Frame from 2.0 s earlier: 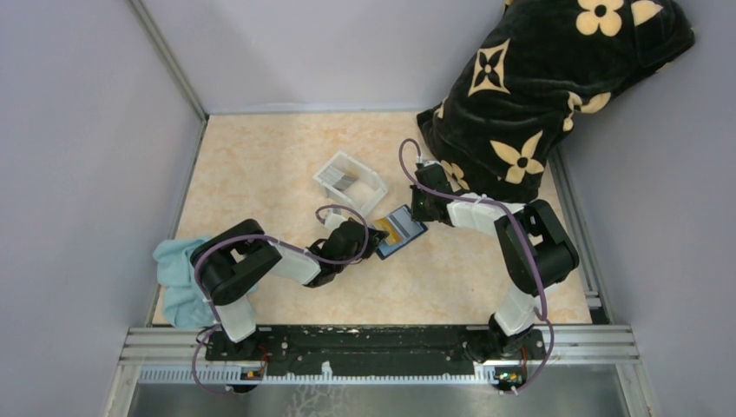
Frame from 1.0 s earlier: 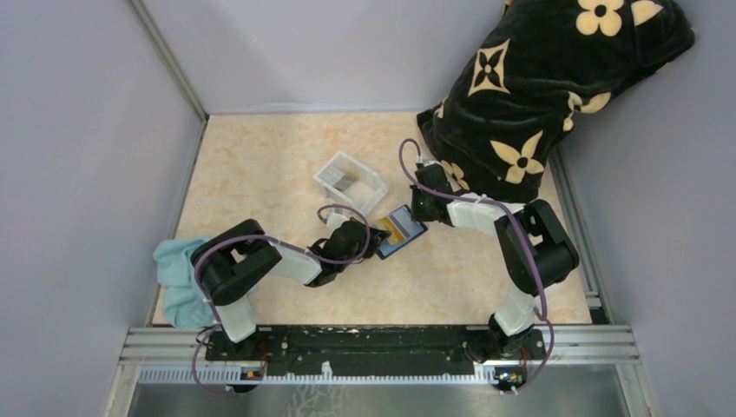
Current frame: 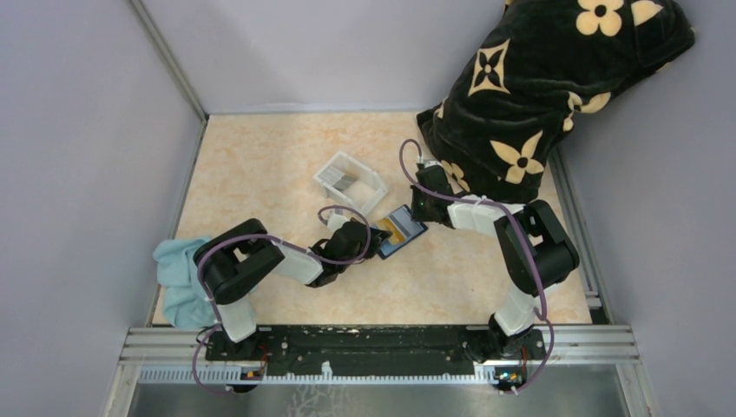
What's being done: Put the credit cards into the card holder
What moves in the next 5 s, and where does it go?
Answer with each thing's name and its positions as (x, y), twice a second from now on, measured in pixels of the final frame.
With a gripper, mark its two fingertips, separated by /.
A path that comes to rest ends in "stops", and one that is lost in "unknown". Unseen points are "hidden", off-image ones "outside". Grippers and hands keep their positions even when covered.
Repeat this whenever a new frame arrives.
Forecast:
blue card holder: (397, 232) (397, 236) (392, 242) (390, 244) stops
gold credit card: (389, 232) (390, 233) (392, 234) (389, 240) (384, 244) stops
robot's left gripper: (391, 232)/(391, 232) (388, 234)/(388, 234) (390, 233)/(390, 233) (387, 243)/(387, 243) (382, 245)/(382, 245) stops
robot's right gripper: (413, 215)/(413, 215) (414, 221)/(415, 221) (412, 223)/(412, 223) (406, 228)/(406, 228) stops

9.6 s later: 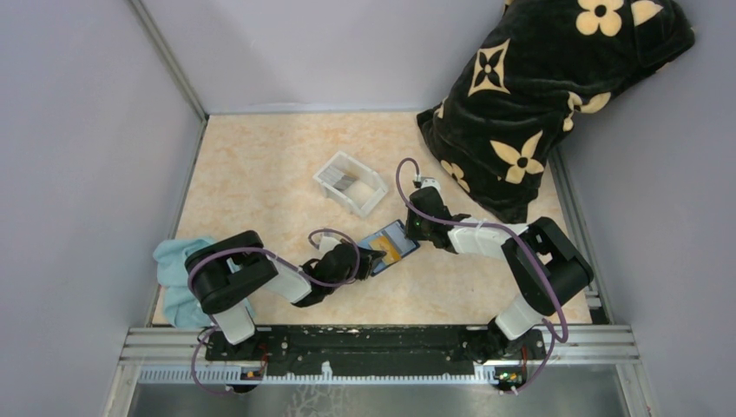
robot's left gripper: (385, 252)/(385, 252) (390, 257)/(390, 257) (387, 253)/(387, 253) (386, 246)/(386, 246) (389, 248)/(391, 243) (389, 251)/(396, 240) (382, 251)/(394, 241) (374, 249)/(383, 244) (381, 245)/(381, 245) (378, 250)/(378, 250) (383, 254)/(383, 254)

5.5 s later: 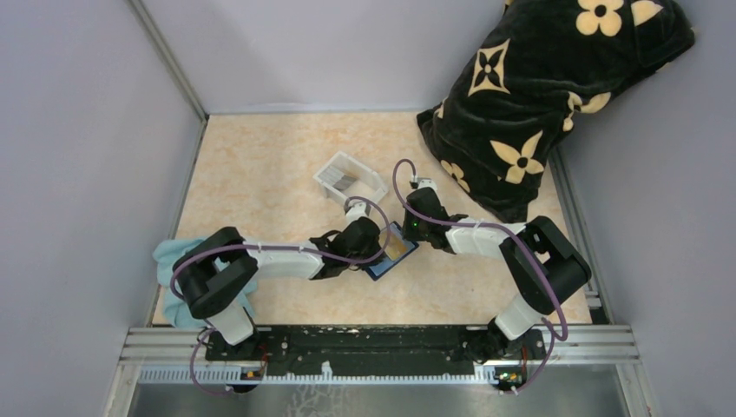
robot's right gripper: (403, 232)/(403, 232) (403, 232)/(403, 232) (402, 232)/(403, 232) (403, 231)/(403, 231) (400, 237)/(412, 237) (399, 246)/(414, 246) (393, 251)/(406, 253) (391, 266)/(400, 268) (390, 263)/(397, 266) (401, 261)/(410, 265) (400, 257)/(411, 262)

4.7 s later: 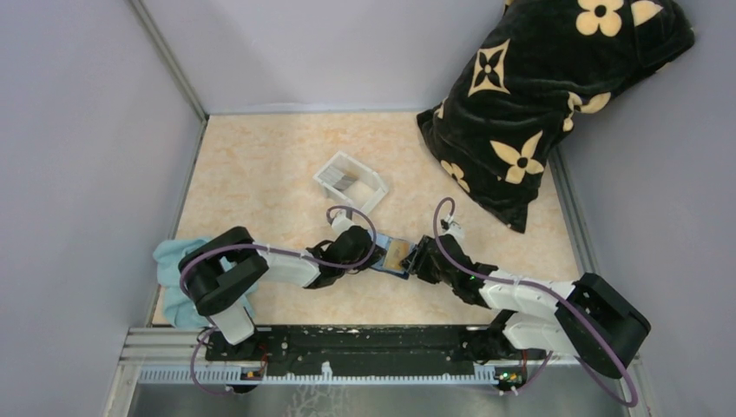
blue card holder: (391, 255) (387, 254) (390, 257) (397, 262) (402, 264) (404, 265) (401, 266) (398, 267) (394, 262) (391, 257) (388, 252)
gold credit card: (398, 256) (396, 249) (401, 252) (409, 260) (414, 264) (416, 267) (415, 266) (413, 265) (408, 260) (403, 254) (398, 249)
robot's left gripper: (383, 256)/(383, 256) (383, 257)/(383, 257) (386, 258)/(386, 258) (394, 267)/(394, 267) (398, 270)/(398, 270) (399, 273)/(399, 273) (398, 277)/(398, 277) (397, 281)/(397, 281) stops
robot's right gripper: (402, 262)/(412, 267) (398, 254)/(409, 259) (391, 249)/(401, 253) (400, 262)/(413, 268) (414, 273)/(430, 282) (411, 285)/(426, 296) (406, 281)/(416, 295) (409, 273)/(417, 284) (418, 266)/(424, 275) (421, 260)/(425, 265) (413, 260)/(413, 260)

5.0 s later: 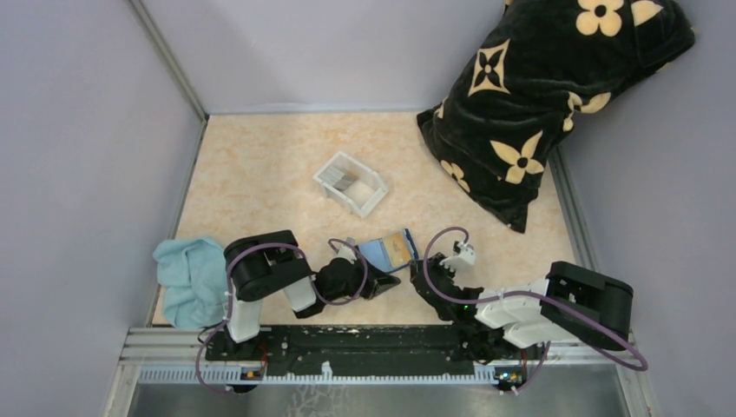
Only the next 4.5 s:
robot's left gripper: (397, 285)/(397, 285) (380, 288)/(380, 288) (363, 283)/(369, 276) (360, 266)/(371, 260) (360, 261)/(363, 260) (355, 265)/(358, 264) (346, 271)/(350, 269) (340, 273)/(347, 269) (352, 264)/(361, 260) (357, 263)/(363, 261)

